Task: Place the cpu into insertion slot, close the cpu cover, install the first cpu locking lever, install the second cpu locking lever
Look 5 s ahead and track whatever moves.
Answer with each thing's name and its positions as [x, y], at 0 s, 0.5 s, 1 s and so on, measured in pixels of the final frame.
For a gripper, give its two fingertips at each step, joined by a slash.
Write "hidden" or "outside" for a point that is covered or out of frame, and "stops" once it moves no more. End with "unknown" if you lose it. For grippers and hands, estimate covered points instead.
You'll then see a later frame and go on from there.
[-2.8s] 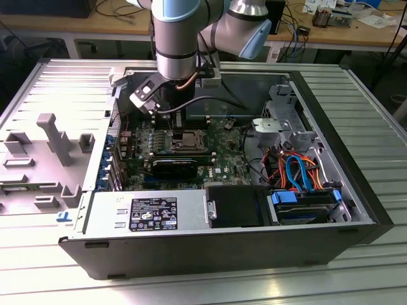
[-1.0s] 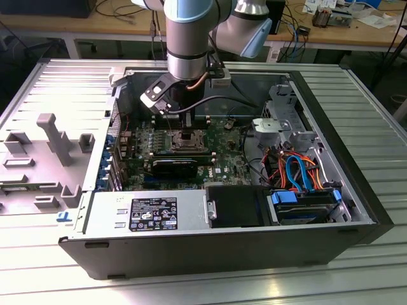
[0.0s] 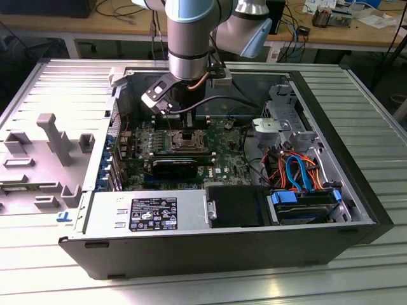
gripper: [187, 137]/[187, 137] [187, 137]/[187, 137] [187, 137]/[187, 137] [188, 137]/[188, 137] [188, 137]/[188, 137] [188, 130]/[188, 130] [189, 121]/[188, 121] stops

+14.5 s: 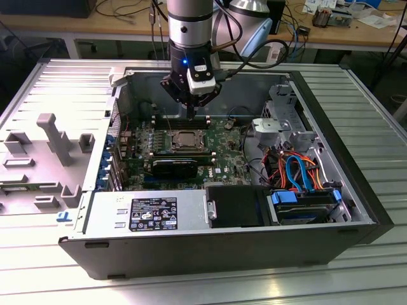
gripper: [191, 116]/[191, 116] [191, 116]/[191, 116] [191, 116]/[191, 116] [191, 116]/[191, 116] [191, 116]/[191, 116] [191, 116]/[191, 116] [190, 116]/[190, 116] [185, 116]/[184, 116] [180, 116]/[179, 116] [179, 117]/[179, 117] [166, 119]/[166, 119]

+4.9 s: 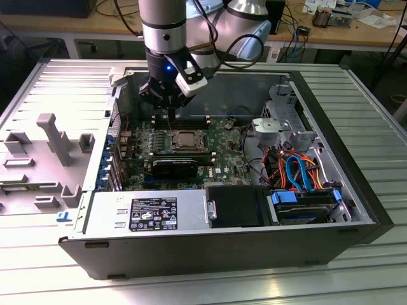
gripper: [169, 119]/[169, 119] [159, 117]/[158, 117] [159, 114]/[159, 114] [160, 113]/[159, 113] [162, 112]/[161, 112] [163, 112]/[162, 112] stops

